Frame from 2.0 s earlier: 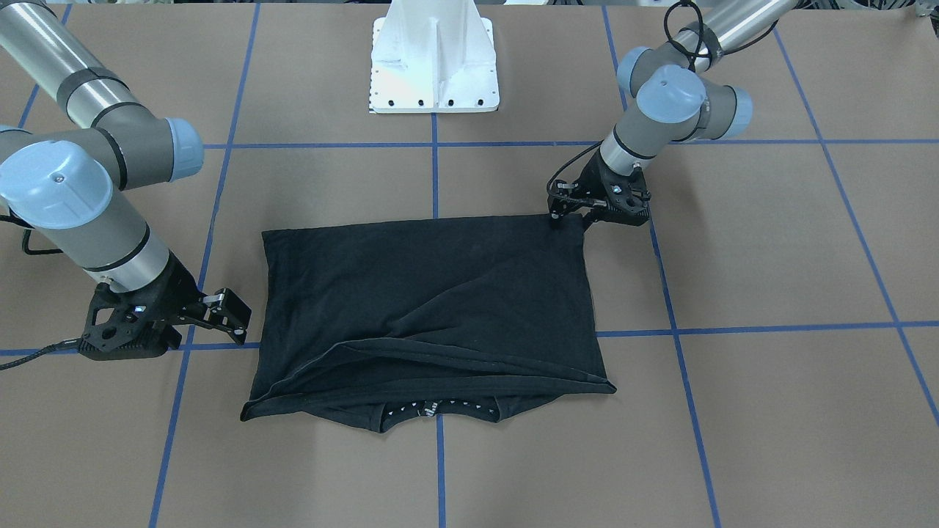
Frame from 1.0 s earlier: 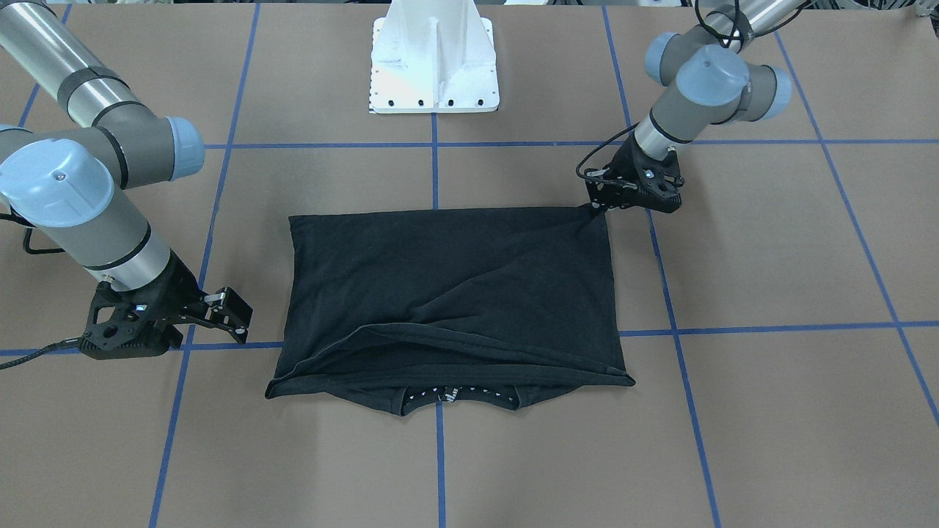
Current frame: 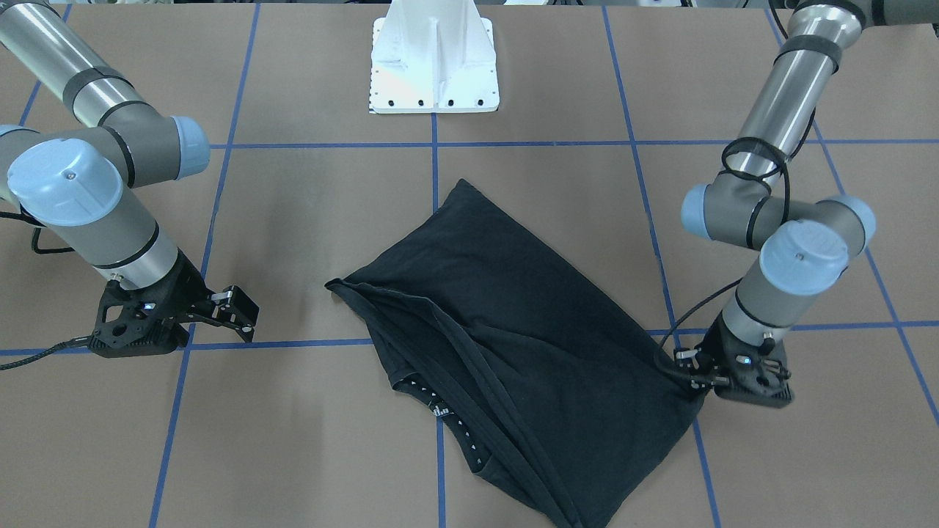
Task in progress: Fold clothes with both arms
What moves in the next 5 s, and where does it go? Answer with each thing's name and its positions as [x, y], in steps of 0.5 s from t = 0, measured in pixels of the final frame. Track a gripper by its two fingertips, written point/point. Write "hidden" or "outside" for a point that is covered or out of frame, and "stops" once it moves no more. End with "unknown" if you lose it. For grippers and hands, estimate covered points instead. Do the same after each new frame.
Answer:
black T-shirt: [518, 356] [535, 366] [550, 375] [550, 375] [550, 375] [550, 375] [550, 375] [550, 375] [553, 375] [557, 374] [550, 367]
robot's left gripper: [696, 393]/[694, 392] [725, 452]/[721, 451] [772, 465]/[724, 450] [806, 434]/[745, 412] [806, 424]/[745, 402] stops
robot's right gripper: [249, 337]/[189, 342] [254, 336]/[195, 341] [276, 335]/[218, 341] [361, 355]/[303, 361] [419, 356]/[363, 360] [435, 347]/[386, 351] [434, 341]/[399, 344] [434, 340]/[402, 343] [432, 340]/[407, 342] [424, 341]/[422, 341] [419, 314]/[417, 315]

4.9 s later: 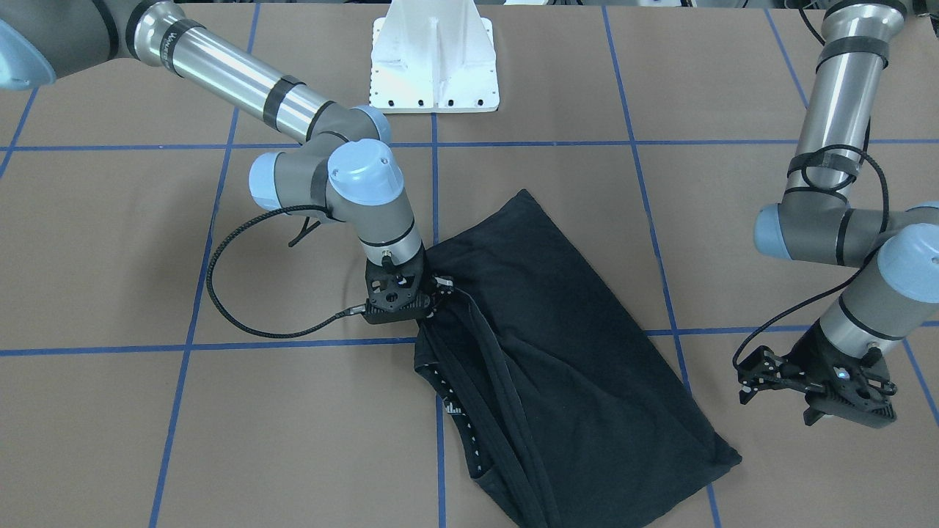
black T-shirt: [560, 374] [500, 336] [471, 312] [459, 296] [456, 292] [456, 292] [456, 292] [456, 292] [454, 288] [446, 282] [445, 281]
robot's left gripper: [803, 421]/[743, 400] [802, 421]/[742, 400] [802, 421]/[742, 401] [801, 421]/[741, 401] [800, 421]/[740, 400] [800, 421]/[740, 400] [800, 421]/[740, 400] [800, 421]/[740, 400] [786, 417]/[727, 398] [757, 408]/[700, 390] [748, 404]/[691, 387]
robot's right gripper: [424, 323]/[422, 323] [389, 251]/[387, 252] [392, 189]/[390, 190] [390, 185]/[375, 188] [416, 177]/[370, 184] [441, 177]/[409, 183] [436, 183]/[415, 186] [423, 187]/[423, 187] [387, 187]/[387, 187] [355, 175]/[355, 175] [368, 174]/[344, 177]

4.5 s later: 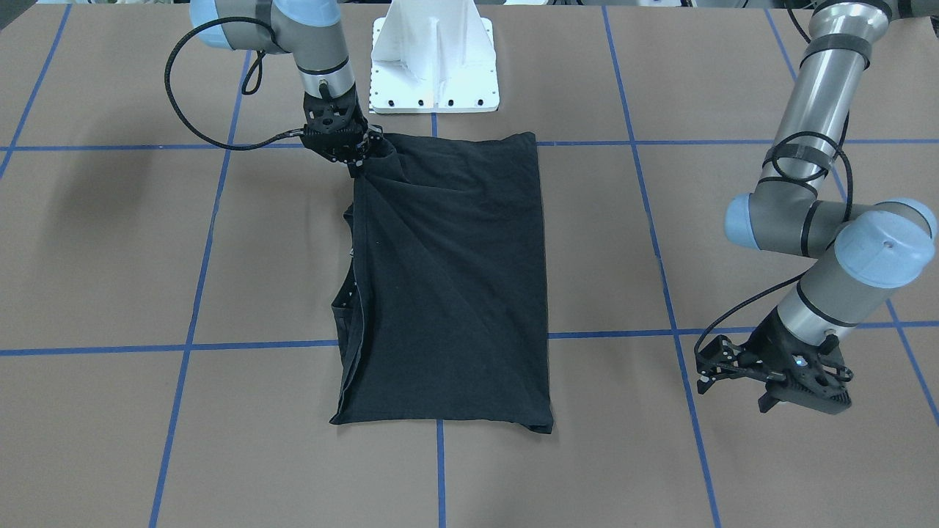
robot's left gripper: [757, 408]/[700, 390] [748, 404]/[691, 387] [690, 337]/[641, 323] [611, 226]/[570, 215] [564, 171]/[527, 164] [549, 150]/[514, 144] [543, 148]/[512, 143] [535, 149]/[508, 145] stops
robot's right gripper: [355, 175]/[355, 175] [368, 174]/[344, 177] [377, 171]/[327, 176] [373, 163]/[323, 165] [374, 156]/[325, 156] stops

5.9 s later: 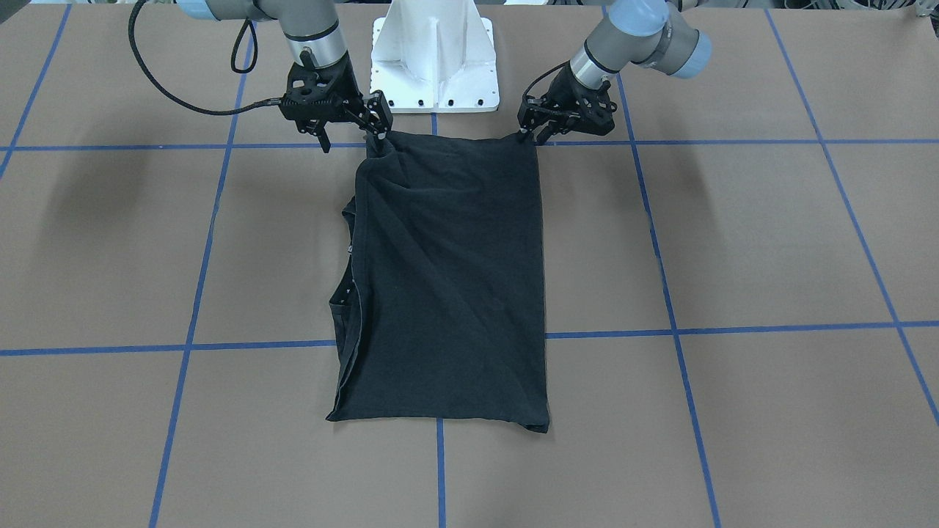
black T-shirt: [445, 280] [445, 280] [445, 280] [445, 280] [445, 280] [445, 280] [445, 280] [445, 280] [445, 280] [445, 280] [434, 257]
robot's left gripper: [536, 144]/[518, 141] [534, 142]/[517, 139] [525, 140]/[524, 140] [525, 140]/[524, 140] [525, 140]/[524, 140] [525, 141]/[524, 140] [525, 140]/[524, 140] [524, 140]/[523, 140] [525, 140]/[523, 140] [523, 139]/[522, 139] [517, 117]/[516, 117]
robot's right gripper: [379, 150]/[330, 151] [379, 150]/[330, 151] [380, 149]/[332, 150] [392, 154]/[345, 152] [407, 165]/[362, 163] [403, 172]/[359, 169] [396, 179]/[358, 176] [392, 182]/[358, 179] [380, 184]/[371, 183] [379, 181]/[376, 181] [369, 161]/[366, 161]

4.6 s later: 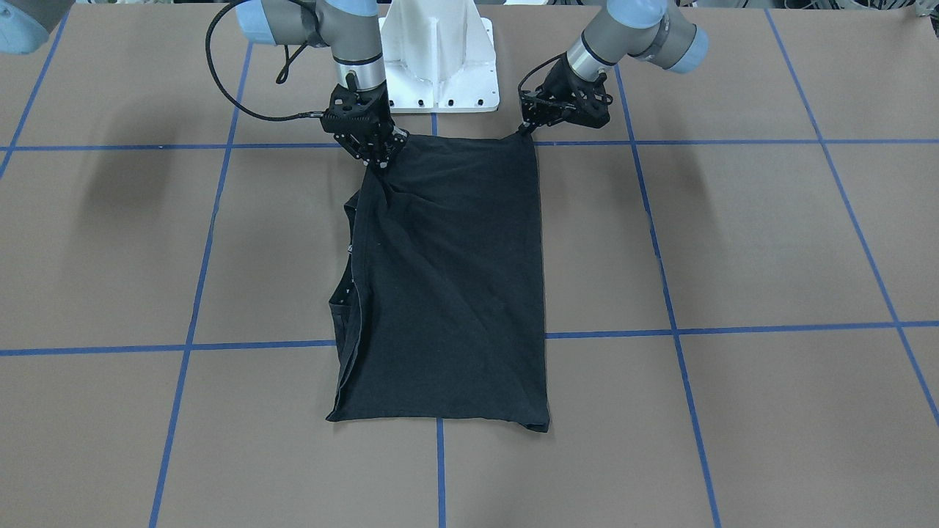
black T-shirt: [445, 280] [430, 248] [423, 232] [417, 218] [412, 217] [407, 235] [406, 249] [405, 262] [404, 276] [402, 285] [402, 287]
robot's left gripper: [522, 135]/[520, 135] [519, 102]/[518, 102] [515, 44]/[514, 44] [509, 73]/[508, 72] [489, 140]/[488, 140] [488, 206]/[486, 206] [486, 248]/[485, 248] [491, 284]/[489, 284] [492, 319]/[491, 320] [504, 335]/[502, 336] [517, 333]/[485, 336]
robot's right gripper: [379, 178]/[377, 178] [363, 145]/[360, 145] [355, 82]/[352, 82] [357, 106]/[354, 106] [365, 157]/[362, 157] [354, 177]/[352, 177] [345, 190]/[343, 190] [340, 225]/[337, 224] [335, 270]/[333, 269] [328, 293]/[326, 293] [341, 302]/[312, 296]

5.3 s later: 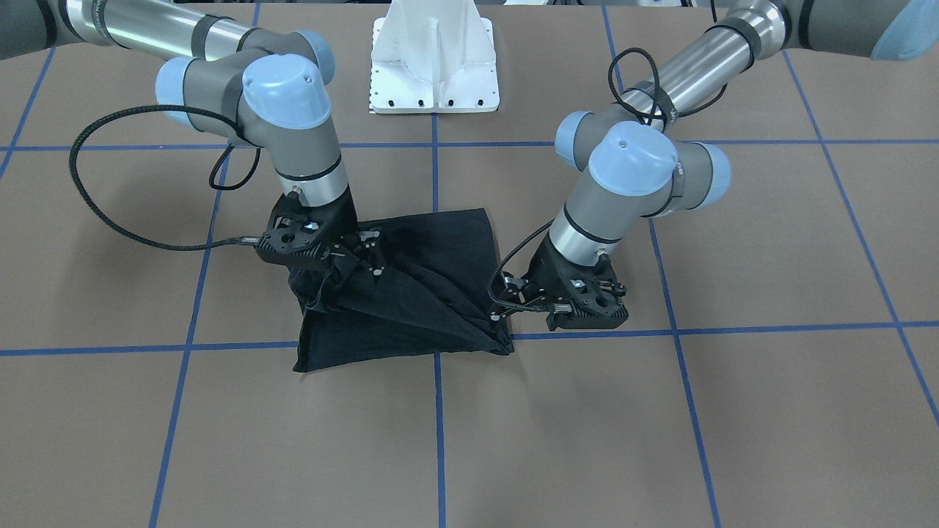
black T-shirt: [402, 287] [402, 287] [402, 287] [402, 288] [399, 292] [392, 301] [386, 310] [380, 317] stops
robot's left gripper: [547, 328]/[494, 328] [596, 331]/[543, 324] [600, 330]/[547, 323] [600, 329]/[547, 322] [599, 327]/[546, 320] [599, 326]/[546, 320] [599, 326]/[547, 319] [635, 312]/[580, 306] [752, 273]/[689, 263] [922, 235]/[857, 233] outside
robot's right gripper: [371, 283]/[319, 274] [421, 227]/[376, 223] [405, 239]/[400, 238] [402, 291]/[402, 291] [378, 327]/[378, 327] [327, 373]/[327, 373] [319, 387]/[319, 387] [317, 368]/[291, 367] [222, 304]/[150, 308] [64, 277]/outside outside

